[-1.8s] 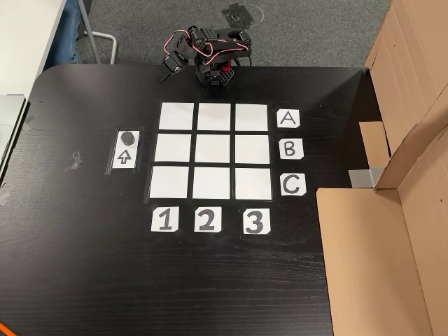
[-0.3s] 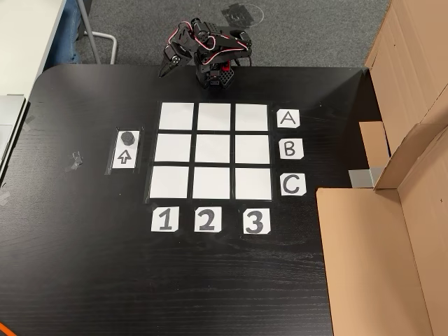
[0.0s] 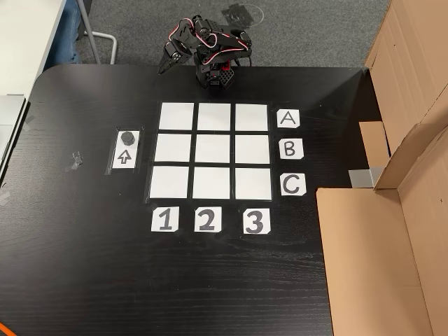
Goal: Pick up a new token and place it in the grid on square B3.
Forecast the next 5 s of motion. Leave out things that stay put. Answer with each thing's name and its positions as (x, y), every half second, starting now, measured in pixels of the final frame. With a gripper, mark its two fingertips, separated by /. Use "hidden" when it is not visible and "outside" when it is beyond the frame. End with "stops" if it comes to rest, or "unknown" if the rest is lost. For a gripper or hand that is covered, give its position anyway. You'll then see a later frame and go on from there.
dark round token: (127, 138) (127, 138) (127, 138) (127, 138) (127, 138) (127, 138) (127, 138) (128, 138) (128, 138) (129, 137) (134, 130)
gripper: (159, 74)/(159, 74) (152, 68)/(152, 68) (133, 69)/(133, 69) (114, 77)/(114, 77) (127, 96)/(127, 96) (124, 107)/(124, 107) (122, 119)/(122, 119) (128, 122)/(109, 135) (136, 126)/(118, 142) (140, 129)/(123, 146) (142, 130)/(135, 137)

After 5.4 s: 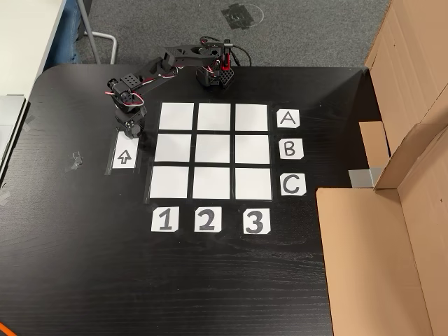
dark round token: (134, 129) (127, 117) (146, 117) (175, 123) (204, 129) (229, 134) (249, 140) (249, 148) stops
gripper: (141, 130)/(134, 136) (132, 118)/(124, 123) (150, 117)/(144, 123) (181, 122)/(177, 129) (209, 127)/(208, 135) (231, 131)/(232, 139) (248, 135)/(251, 144) (248, 143)/(251, 151) (252, 143)/(260, 162) (255, 137)/(267, 166) (256, 125)/(269, 153)

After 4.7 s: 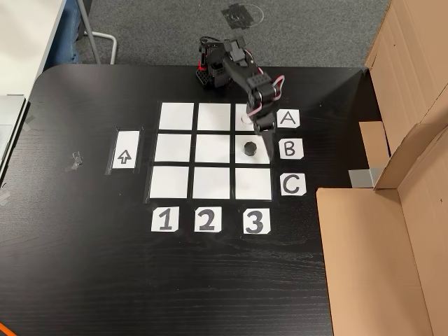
gripper: (257, 131)/(270, 160) (246, 123)/(256, 150) (211, 109)/(210, 131) (167, 93)/(151, 108) (146, 69)/(121, 77) (153, 74)/(127, 79) (164, 78)/(141, 83) (166, 80)/(147, 85) (164, 81)/(164, 81) stops

